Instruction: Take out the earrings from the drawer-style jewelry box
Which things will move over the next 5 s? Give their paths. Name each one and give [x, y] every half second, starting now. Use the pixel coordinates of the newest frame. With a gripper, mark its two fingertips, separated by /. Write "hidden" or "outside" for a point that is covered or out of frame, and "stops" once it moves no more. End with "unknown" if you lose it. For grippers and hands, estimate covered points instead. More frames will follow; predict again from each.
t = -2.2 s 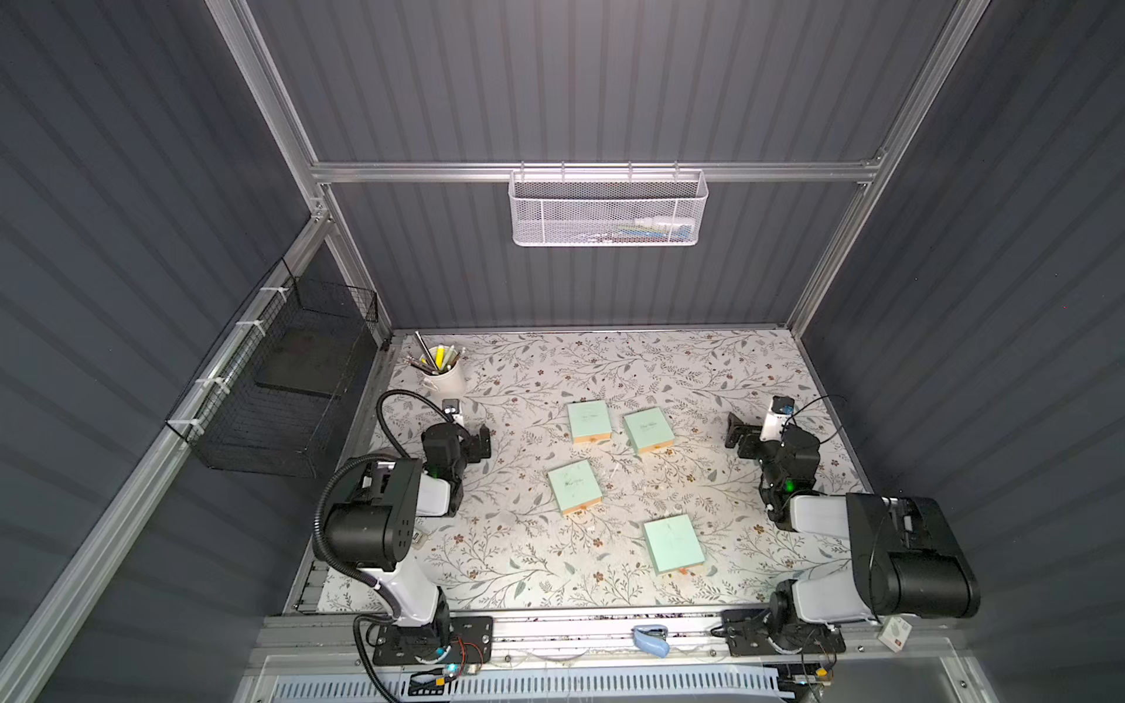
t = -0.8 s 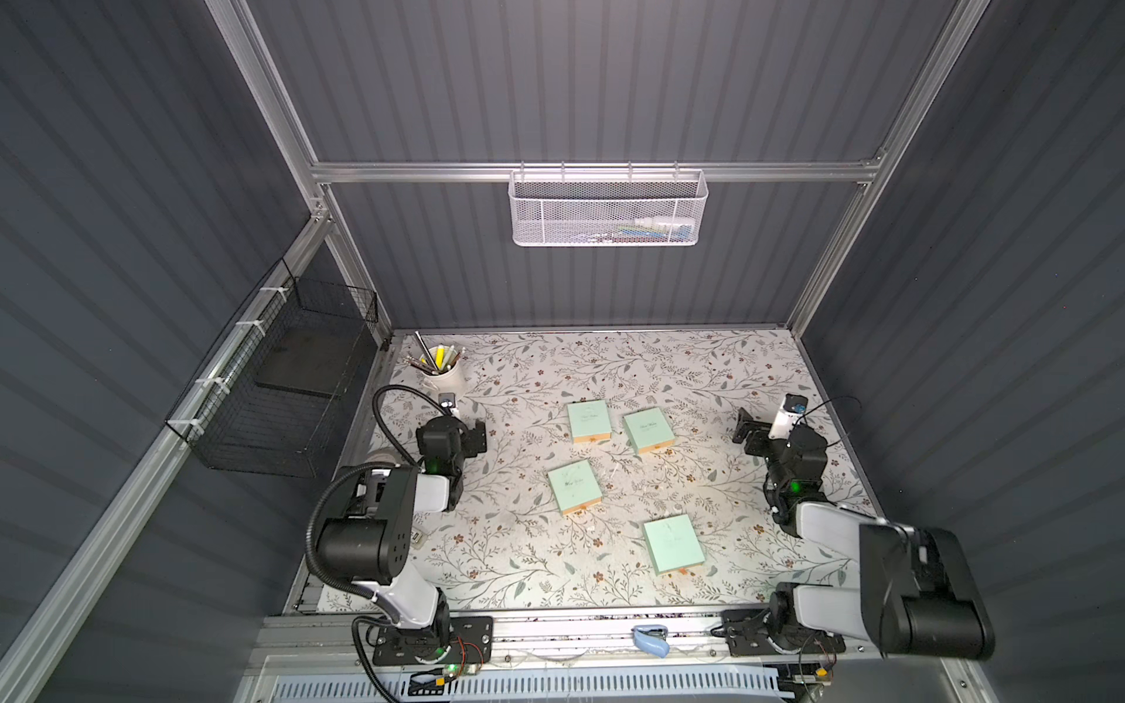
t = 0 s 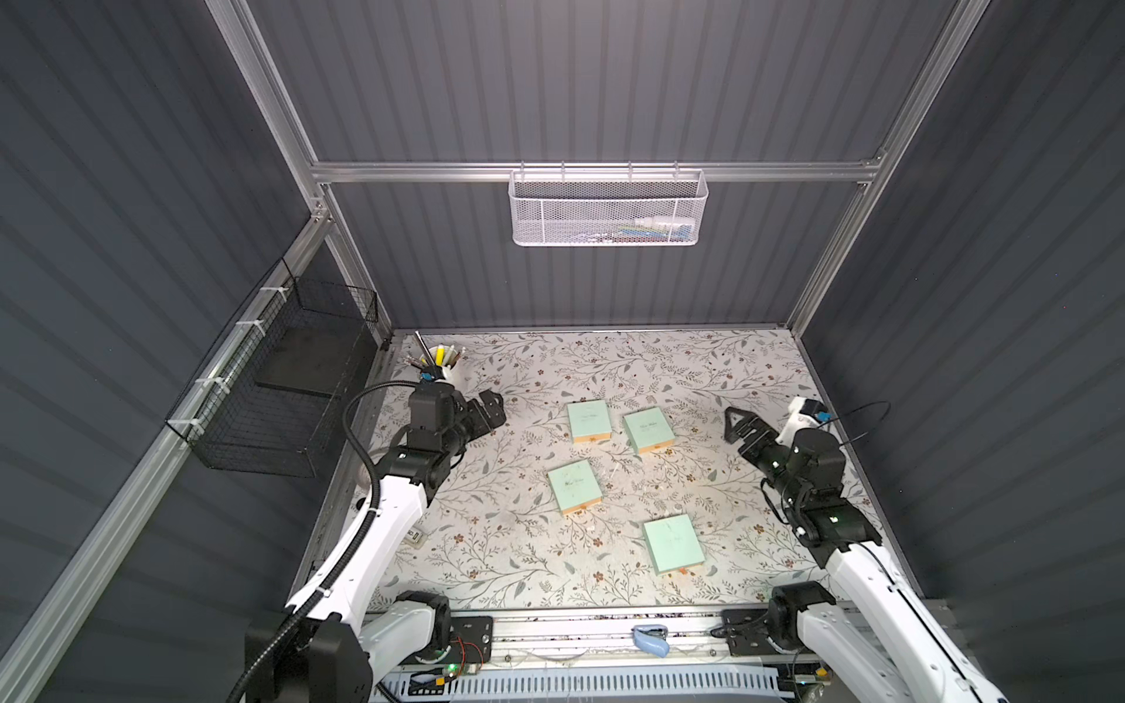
mint green drawer-style jewelry box: [575, 487] [574, 488] [573, 488] [571, 490] [566, 492] [560, 494] [552, 493] [540, 485] stops
robot's left gripper: [464, 418]/[502, 399] [518, 479]/[545, 460] [531, 492]/[552, 474] [532, 496]/[550, 476] [520, 498]/[540, 476] [533, 490]/[562, 474] [520, 480]/[551, 459] [527, 467]/[544, 454] [537, 474]/[538, 473] [536, 483]/[536, 482] [535, 483]/[536, 483]
robot's right gripper: [727, 410]/[756, 433] [605, 470]/[634, 471] [574, 469]/[597, 472] [555, 460]/[574, 466] [562, 452]/[581, 459] [574, 509]/[598, 514] [539, 493]/[562, 499] [555, 493]/[572, 498] [557, 489]/[568, 493] [553, 487]/[559, 489] [552, 488]/[558, 490]

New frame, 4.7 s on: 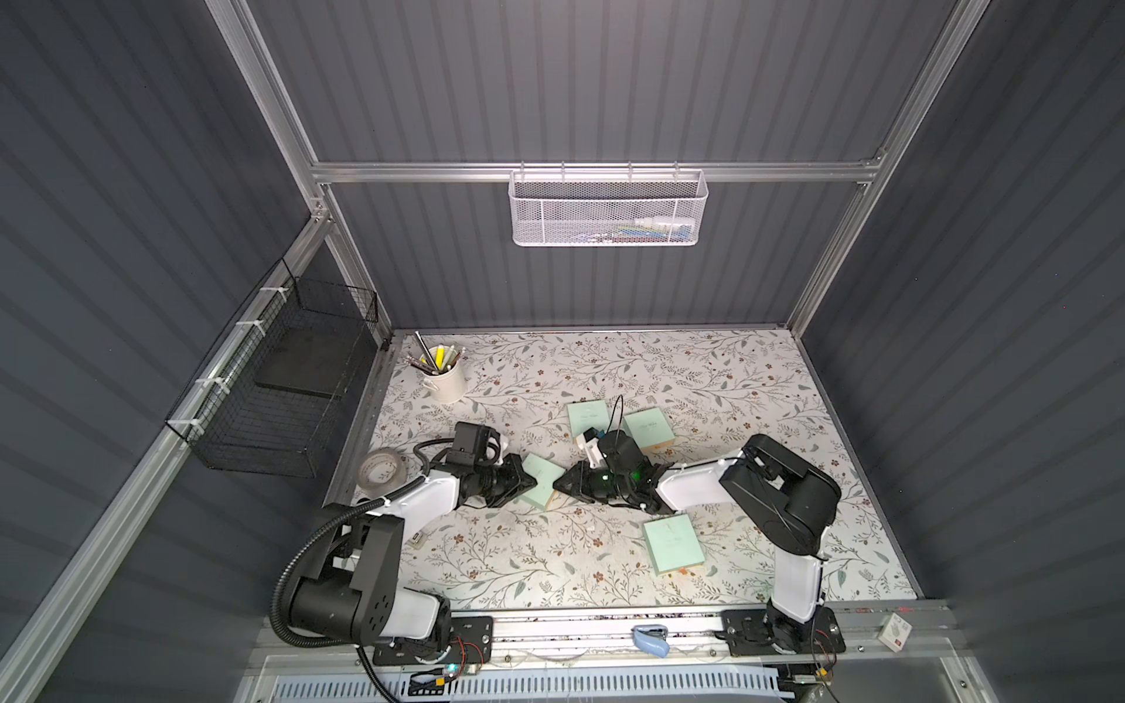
robot's left gripper: [535, 483]/[536, 483] [535, 483]/[536, 483] [535, 483]/[536, 483] [535, 483]/[535, 483] [535, 483]/[536, 483] [534, 483]/[534, 482] [533, 482]/[534, 482] [532, 482]/[533, 481] [531, 481]/[532, 481] [531, 483]/[532, 482] [512, 475]/[532, 464]
robot's right gripper: [553, 486]/[557, 488] [552, 489]/[557, 491] [556, 495]/[561, 497] [553, 492]/[558, 495] [555, 494]/[556, 495] [557, 496]/[558, 496] [570, 501]/[571, 502] [583, 506]/[584, 506] [584, 507]/[588, 508] [588, 497]/[594, 499] [567, 484]/[581, 481]

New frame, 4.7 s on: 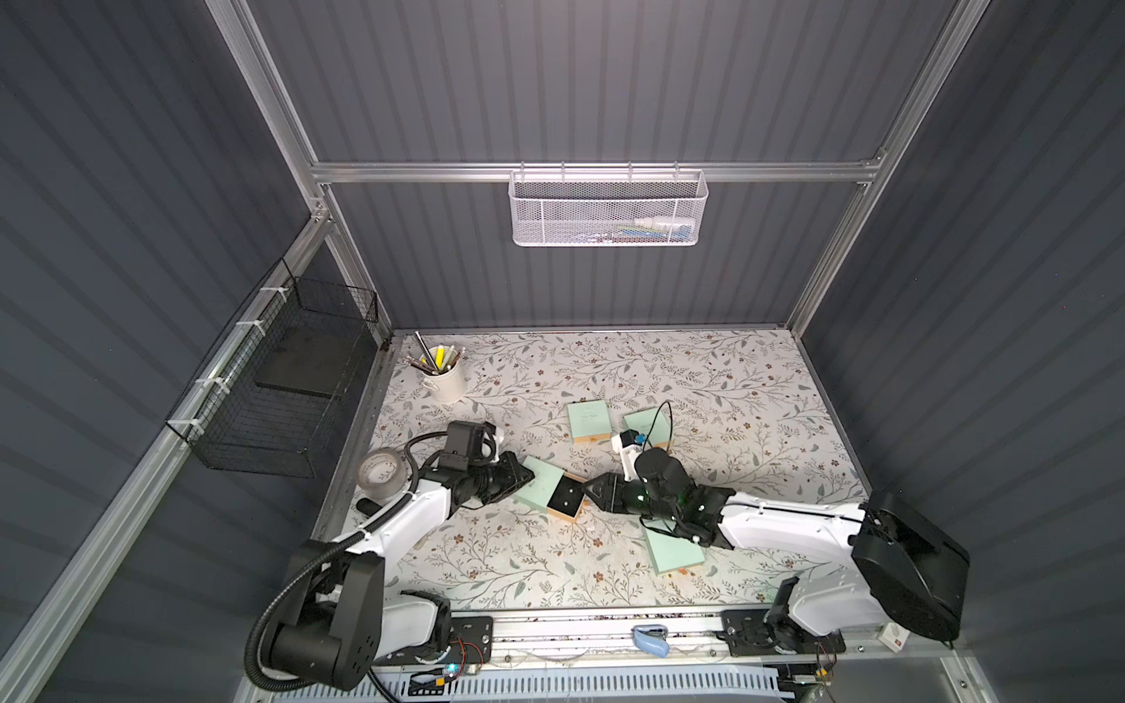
robot's left gripper: [530, 478]/[534, 475] [496, 479]/[530, 462] [489, 483]/[525, 466] [489, 484]/[525, 467] [489, 488]/[525, 471] [490, 488]/[525, 471] [490, 489]/[525, 471] [487, 488]/[523, 470] [485, 489]/[521, 471] [479, 487]/[516, 468] [502, 482]/[535, 464]
robot's right gripper: [582, 487]/[593, 488] [568, 493]/[581, 490] [564, 492]/[576, 489] [565, 494]/[576, 491] [565, 491]/[575, 489] [565, 491]/[573, 489] [566, 490]/[572, 488] [553, 486]/[559, 484] [544, 483]/[552, 481] [530, 486]/[539, 483] [554, 480]/[564, 477]

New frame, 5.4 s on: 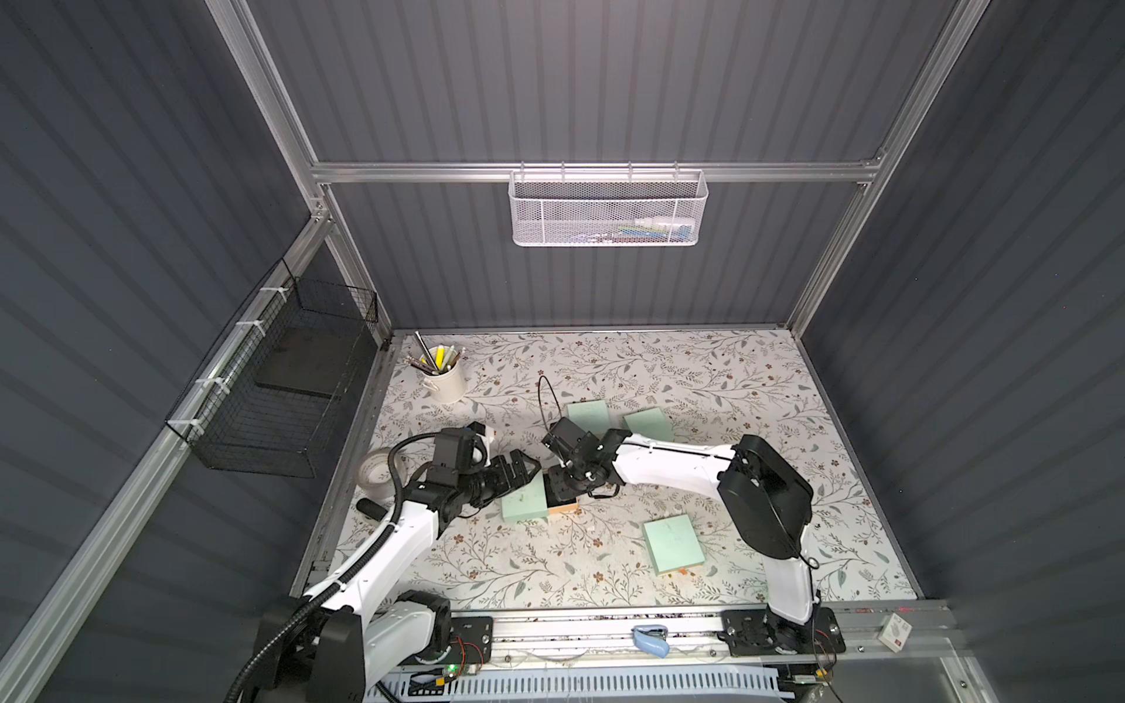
robot's right gripper: [556, 488]/[566, 484] [552, 485]/[562, 481] [554, 485]/[562, 482] [555, 484]/[560, 482] [555, 482]/[560, 480] [566, 475]/[571, 473] [589, 467]/[594, 466] [588, 472]/[594, 472] [586, 472]/[593, 471] [577, 464]/[585, 462] [559, 497]/[568, 493]

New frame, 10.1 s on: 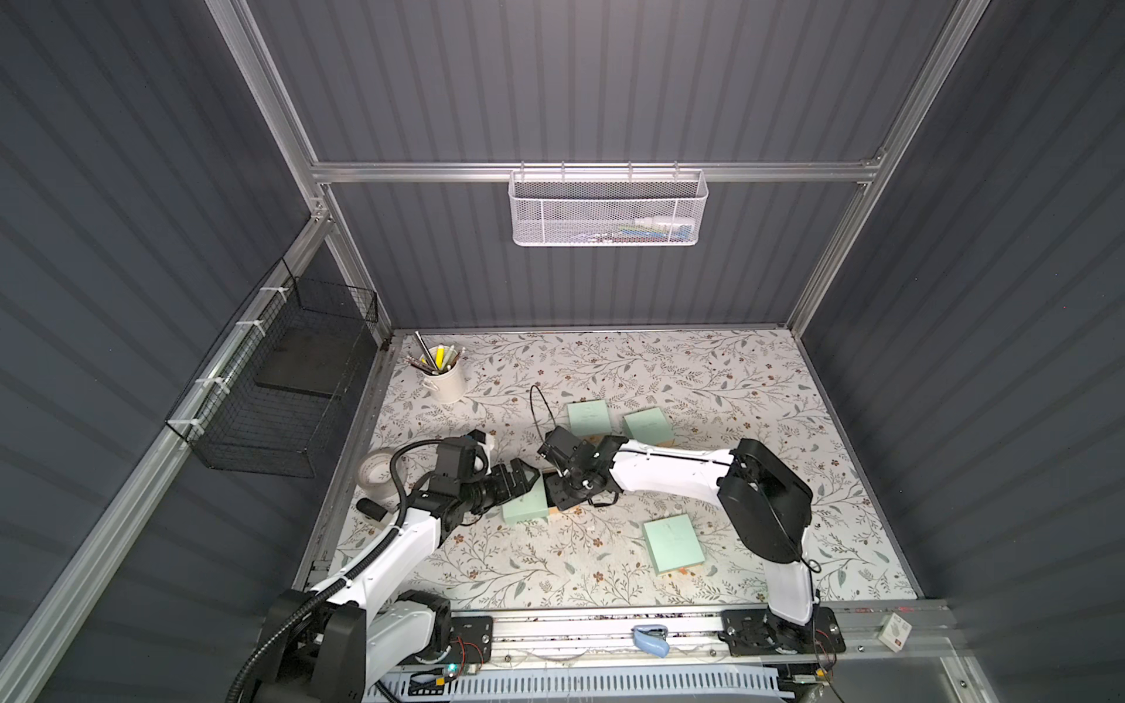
robot's right gripper: [560, 495]/[564, 493] [560, 489]/[565, 487] [585, 482]/[590, 480] [594, 485]/[599, 484] [593, 486]/[598, 485] [590, 484]/[597, 483] [587, 477]/[595, 475] [580, 488]/[587, 486] [572, 487]/[579, 485] [572, 486]/[580, 484] [583, 486]/[593, 484]

